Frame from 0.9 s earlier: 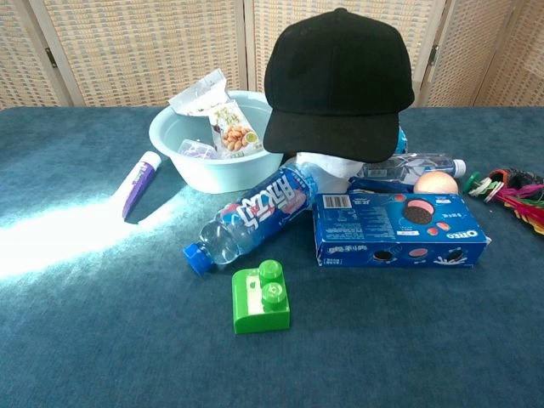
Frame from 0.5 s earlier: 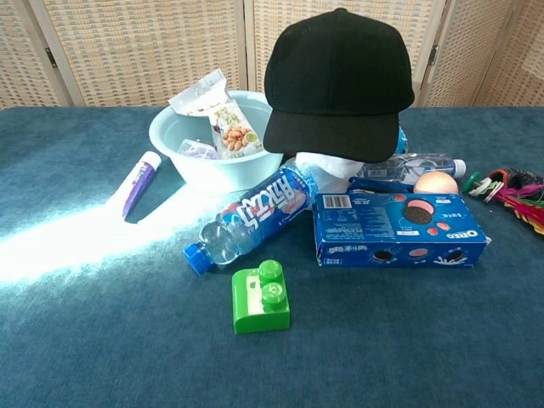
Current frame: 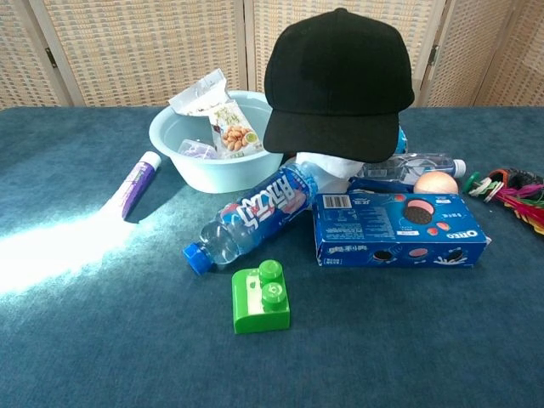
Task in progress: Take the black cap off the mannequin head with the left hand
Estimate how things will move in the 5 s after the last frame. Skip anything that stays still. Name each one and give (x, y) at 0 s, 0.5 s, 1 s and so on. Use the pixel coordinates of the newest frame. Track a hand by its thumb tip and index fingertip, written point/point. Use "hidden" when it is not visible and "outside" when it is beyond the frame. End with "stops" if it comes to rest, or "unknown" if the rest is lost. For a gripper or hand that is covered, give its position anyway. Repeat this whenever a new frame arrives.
black baseball cap: (337, 87) (337, 87) (337, 87) (337, 87) (337, 87) (337, 85) (337, 77) (335, 54) (318, 30) (259, 22) (157, 28)
left robot hand: outside (74, 233)/(139, 122) (187, 205)/(229, 129) (262, 188)/(294, 125) (308, 178)/(333, 125) (330, 160)/(345, 122) (334, 131)/(345, 107) (336, 59)/(343, 34) (327, 0)/(332, 0) outside outside

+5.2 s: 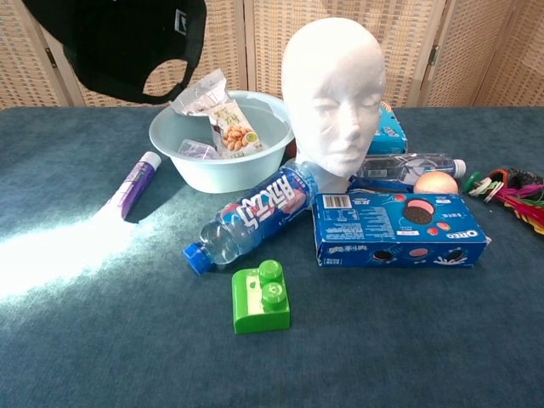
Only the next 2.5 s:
black baseball cap: (116, 30) (65, 72) (61, 119) (75, 151) (81, 169) (84, 174)
left robot hand: outside outside outside (67, 166)/(83, 140) (49, 210)/(88, 142) outside

